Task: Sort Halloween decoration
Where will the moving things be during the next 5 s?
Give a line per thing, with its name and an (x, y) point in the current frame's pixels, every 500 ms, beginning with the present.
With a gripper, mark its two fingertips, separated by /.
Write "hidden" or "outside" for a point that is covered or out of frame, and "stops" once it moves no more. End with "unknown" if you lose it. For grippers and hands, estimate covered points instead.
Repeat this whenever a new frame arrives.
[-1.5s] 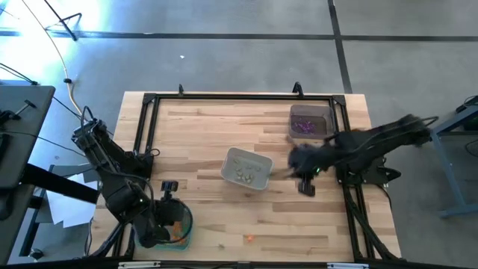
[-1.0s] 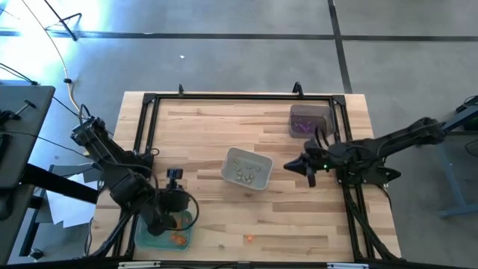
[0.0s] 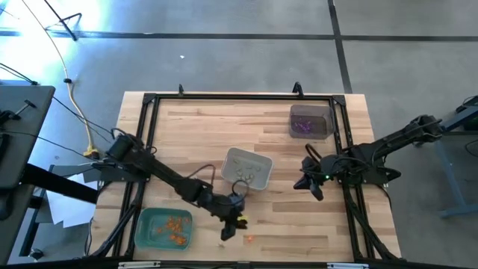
robot's left gripper: (247, 223)/(247, 226) (251, 235)/(250, 242) (246, 229)/(245, 236) (248, 230)/(246, 237) (249, 233)/(247, 241) (246, 246)/(243, 254) (249, 245)/(246, 252) (250, 242)/(248, 250) (248, 236)/(246, 244) (253, 231)/(250, 239) (253, 236)/(250, 244)

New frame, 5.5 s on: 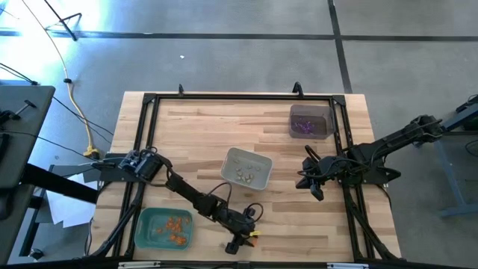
robot's left gripper: (256, 239)/(253, 247) (252, 241)/(249, 248) (247, 248)/(244, 255) (246, 251)/(246, 251) (248, 249)/(248, 250) (245, 249)/(244, 254) (246, 244)/(242, 253) (249, 237)/(247, 242) (250, 239)/(250, 239) (251, 238)/(251, 238) (244, 228)/(244, 228)

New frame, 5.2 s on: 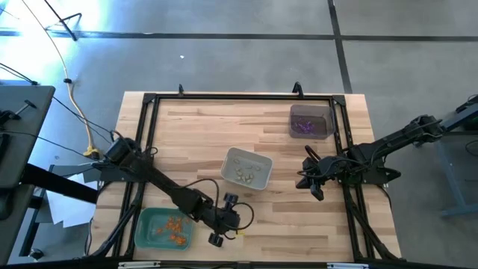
robot's left gripper: (240, 225)/(240, 225) (234, 219)/(234, 219) (208, 219)/(208, 219) (163, 224)/(163, 224) (157, 222)/(157, 224) (159, 219)/(160, 227) (176, 213)/(177, 223) (203, 213)/(200, 222) (218, 227)/(213, 235) (225, 241)/(223, 250) (224, 240)/(222, 248)

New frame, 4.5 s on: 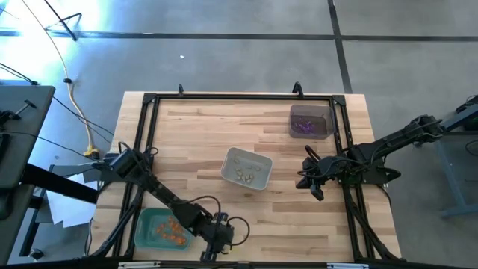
robot's left gripper: (225, 241)/(223, 250) (224, 240)/(222, 248) (224, 238)/(223, 242) (223, 239)/(223, 240) (221, 239)/(221, 240) (219, 237)/(219, 238) (234, 202)/(234, 204) (244, 154)/(244, 156) (246, 154)/(246, 156) (248, 165)/(248, 167) (250, 166)/(252, 169)

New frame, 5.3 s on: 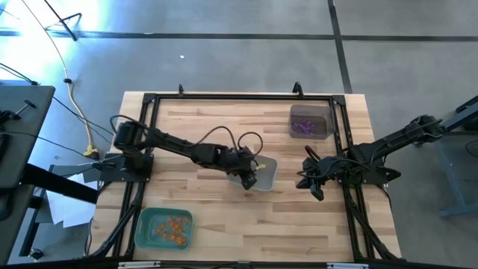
robot's left gripper: (251, 168)/(255, 174) (235, 151)/(240, 158) (210, 171)/(209, 181) (198, 172)/(197, 183) (191, 170)/(189, 179) stops
robot's right gripper: (297, 188)/(297, 188) (297, 188)/(297, 188) (297, 188)/(297, 188) (297, 188)/(297, 188) (297, 188)/(297, 188) (297, 188)/(297, 188) (297, 188)/(297, 188) (297, 188)/(297, 188) (313, 182)/(313, 182) (319, 181)/(319, 181) (310, 184)/(310, 184)

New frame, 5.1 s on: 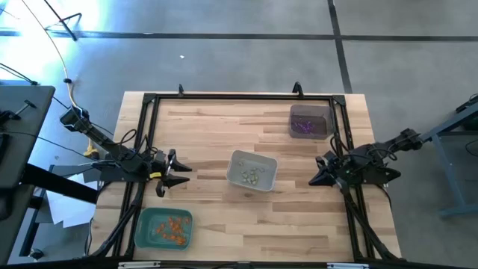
robot's left gripper: (192, 172)/(190, 180) (192, 172)/(190, 180) (192, 172)/(190, 180) (192, 172)/(190, 180) (192, 172)/(190, 180) (192, 172)/(189, 180) (191, 171)/(188, 179) (187, 173)/(184, 181) (183, 171)/(179, 180) stops

